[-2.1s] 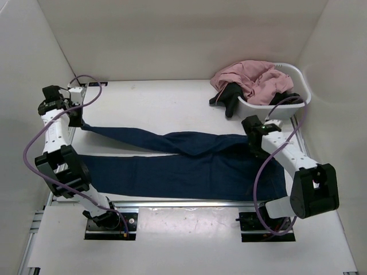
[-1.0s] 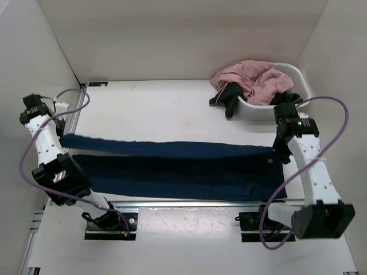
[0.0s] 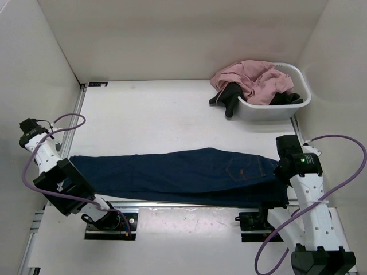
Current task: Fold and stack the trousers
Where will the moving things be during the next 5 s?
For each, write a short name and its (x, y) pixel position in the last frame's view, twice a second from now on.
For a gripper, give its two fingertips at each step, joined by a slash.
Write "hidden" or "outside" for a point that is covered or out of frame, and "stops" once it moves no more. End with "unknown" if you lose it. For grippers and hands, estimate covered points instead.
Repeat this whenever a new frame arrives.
dark blue jeans: (189, 178) (189, 178) (188, 178) (191, 164) (188, 152) (188, 152) (188, 152) (188, 152) (188, 152) (188, 155) (187, 160)
robot's left gripper: (49, 169)/(49, 169) (55, 178)/(61, 179) (85, 176)/(92, 178) (89, 161)/(96, 163) (79, 144)/(90, 146) (67, 164)/(78, 161) (76, 164)/(78, 163) (78, 164)/(78, 163) (78, 164)/(78, 164) (77, 166)/(78, 166) (74, 164)/(75, 164)
robot's right gripper: (284, 180)/(284, 180) (274, 175)/(290, 189) (256, 186)/(271, 197) (255, 161)/(269, 168) (264, 138)/(277, 147) (273, 160)/(277, 165) (272, 159)/(280, 168) (268, 161)/(273, 166) (272, 164)/(272, 164) (280, 156)/(280, 156) (277, 176)/(277, 176)

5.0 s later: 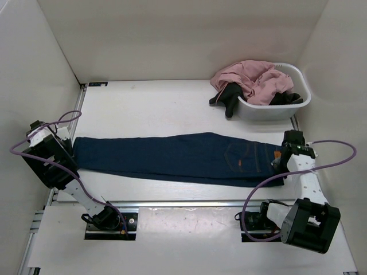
dark blue jeans: (187, 159) (187, 163) (188, 165) (187, 168) (187, 168) (186, 166) (192, 157) (197, 158) (180, 160) (170, 161) (171, 162)
robot's left gripper: (74, 164)/(75, 164) (72, 165)/(73, 165) (72, 165)/(73, 165) (73, 168)/(73, 168) (70, 168)/(73, 168) (72, 168)/(74, 167) (82, 166)/(86, 165) (79, 159)/(87, 157) (96, 161)/(99, 161) (89, 152)/(96, 152) (115, 157)/(119, 158)
robot's right gripper: (278, 173)/(278, 173) (274, 183)/(274, 183) (278, 176)/(278, 176) (271, 194)/(271, 194) (264, 184)/(274, 203) (270, 185)/(270, 185) (281, 166)/(281, 166) (286, 137)/(287, 137) (202, 141)/(203, 141) (192, 142)/(193, 142) (185, 142)/(186, 142)

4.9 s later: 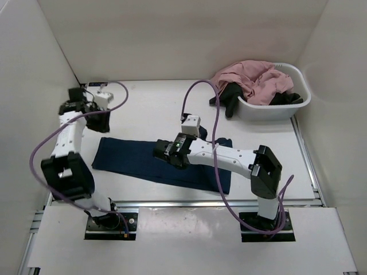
dark blue jeans: (171, 162) (171, 162) (171, 163) (171, 163) (171, 163) (174, 162) (221, 155) (218, 154) (210, 155) (202, 156) (197, 156)
robot's left gripper: (104, 129)/(109, 131) (115, 157)/(119, 158) (113, 154)/(118, 155) (121, 122)/(126, 124) (154, 153)/(158, 156) (146, 148)/(151, 152) (139, 151)/(145, 155) (161, 155)/(166, 158) (162, 154)/(165, 155) (137, 140)/(142, 141) (158, 137)/(163, 141)
robot's right gripper: (199, 142)/(200, 142) (179, 158)/(179, 158) (154, 179)/(171, 173) (210, 164)/(229, 169) (219, 162)/(236, 168) (227, 164)/(227, 164) (269, 132)/(269, 132) (207, 132)/(207, 132) (183, 147)/(183, 147) (161, 152)/(179, 149) (224, 153)/(242, 158)

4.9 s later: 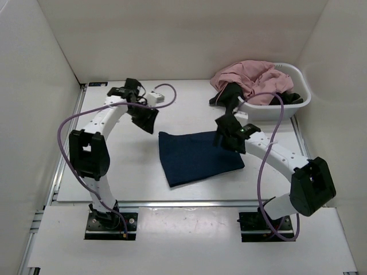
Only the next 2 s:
dark blue jeans: (197, 157) (193, 153) (186, 143) stops
robot's left gripper: (148, 129)/(154, 134) (159, 155)/(164, 159) (151, 138)/(157, 143) (113, 85)/(131, 94) (80, 151)/(100, 151)
robot's right gripper: (218, 144)/(237, 148) (225, 161)/(234, 165) (210, 157)/(225, 163) (252, 130)/(274, 141) (267, 120)/(292, 130)

